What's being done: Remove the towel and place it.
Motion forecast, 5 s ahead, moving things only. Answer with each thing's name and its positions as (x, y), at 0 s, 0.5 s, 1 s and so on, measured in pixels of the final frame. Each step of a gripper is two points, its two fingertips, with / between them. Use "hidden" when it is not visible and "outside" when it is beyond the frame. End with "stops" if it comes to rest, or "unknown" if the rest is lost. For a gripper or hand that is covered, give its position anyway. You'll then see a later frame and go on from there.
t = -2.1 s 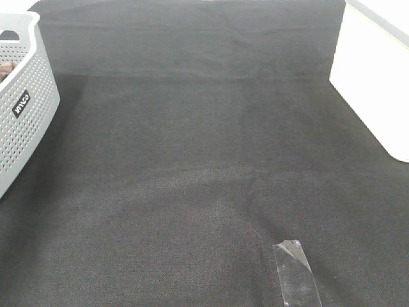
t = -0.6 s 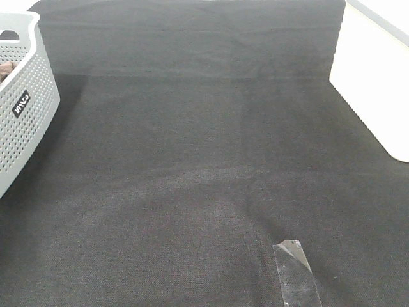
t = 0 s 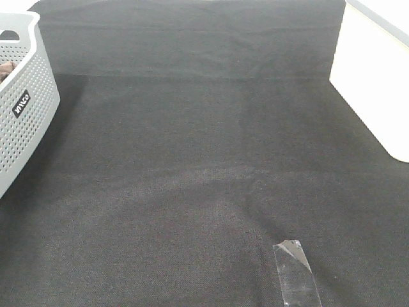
brown towel: (5, 70) (5, 69) (8, 53) (39, 50) (85, 57) (96, 64) (107, 70) (111, 75) (112, 85) (113, 84) (134, 49)
right gripper: outside outside outside outside (286, 93)/(320, 51) (223, 96)/(249, 61) (160, 99)/(179, 72) (139, 110)/(150, 94) (145, 109)/(149, 103) (159, 108)/(161, 104) outside

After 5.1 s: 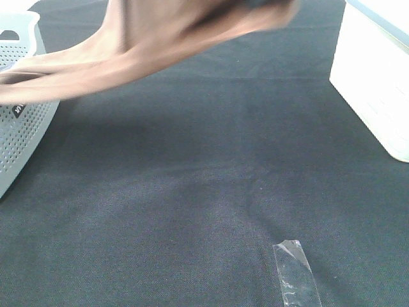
brown towel: (137, 44) (208, 67) (197, 64) (182, 62) (188, 56) (196, 52) (204, 48) (209, 46) (204, 46) (177, 49) (180, 87)

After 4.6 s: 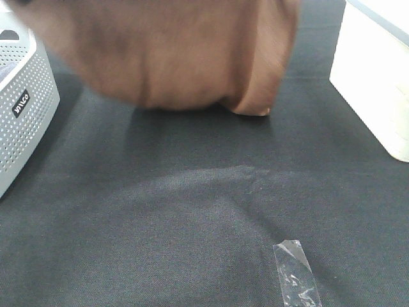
brown towel: (171, 50) (182, 96) (192, 143) (199, 184) (199, 206) (198, 217) stops
right gripper: outside outside outside (341, 230)/(345, 234) (345, 284)/(350, 289) outside outside outside outside outside outside

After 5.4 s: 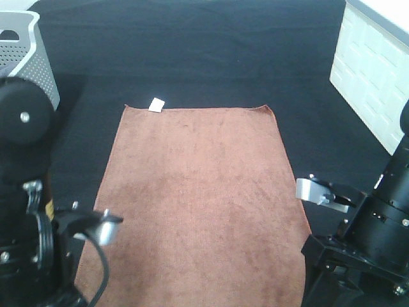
left gripper: outside outside (26, 113)/(70, 122) (26, 121)/(73, 132) (55, 106)/(101, 110) (81, 110)/(122, 110) (106, 120)/(142, 118) (112, 121)/(146, 120) (127, 122)/(150, 122) (146, 118)/(151, 118) (142, 104)/(147, 104)
right gripper: outside outside (319, 83)/(368, 89) (306, 91)/(357, 101) (287, 102)/(333, 109) (272, 106)/(313, 112) (258, 107)/(295, 114) (256, 111)/(288, 116) (255, 114)/(275, 117) (255, 111)/(260, 110) (256, 94)/(260, 94)

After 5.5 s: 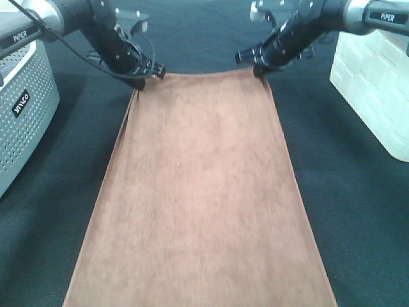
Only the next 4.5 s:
brown towel: (201, 204) (201, 193) (201, 194) (201, 200) (201, 205) stops
left gripper: (137, 88)/(142, 89) (143, 64)/(147, 64) (145, 64)/(149, 64) (146, 76)/(150, 76) (150, 86)/(154, 86) (151, 87)/(155, 87) (144, 89)/(148, 89) (137, 80)/(146, 81) (99, 43)/(135, 49) outside
right gripper: (256, 76)/(261, 76) (257, 48)/(262, 48) (257, 54)/(261, 54) (255, 71)/(259, 71) (251, 81)/(256, 81) (254, 78)/(258, 78) (254, 78)/(259, 78) (252, 71)/(264, 72) (258, 19)/(291, 19) outside

